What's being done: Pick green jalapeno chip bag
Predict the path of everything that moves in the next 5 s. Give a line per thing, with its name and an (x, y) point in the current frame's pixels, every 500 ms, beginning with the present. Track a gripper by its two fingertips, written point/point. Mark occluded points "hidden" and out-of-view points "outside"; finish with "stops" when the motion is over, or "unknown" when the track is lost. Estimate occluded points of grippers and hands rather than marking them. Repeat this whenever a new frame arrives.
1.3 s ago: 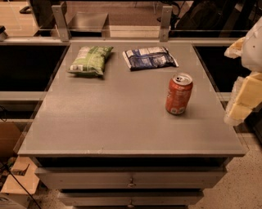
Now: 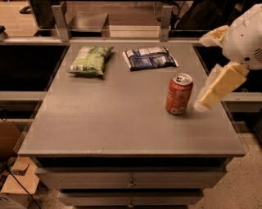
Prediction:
robot gripper: (198, 107)/(201, 41) (194, 106)/(198, 39) (174, 98)/(183, 34) (141, 83)/(153, 26) (113, 71)/(130, 21) (100, 67)/(117, 26) (95, 66)/(112, 28) (94, 67)/(110, 32) (90, 70)/(105, 39) (87, 74)/(101, 46) (83, 78)/(96, 51)

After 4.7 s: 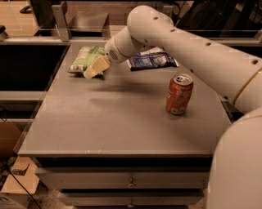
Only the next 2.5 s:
green jalapeno chip bag: (91, 61) (90, 61) (89, 60) (87, 43) (84, 27) (83, 16)
robot gripper: (86, 76)/(99, 48) (85, 77)/(96, 53) (88, 73)/(94, 56) (86, 56)/(92, 42) (85, 40)/(89, 28) (84, 29)/(88, 18)

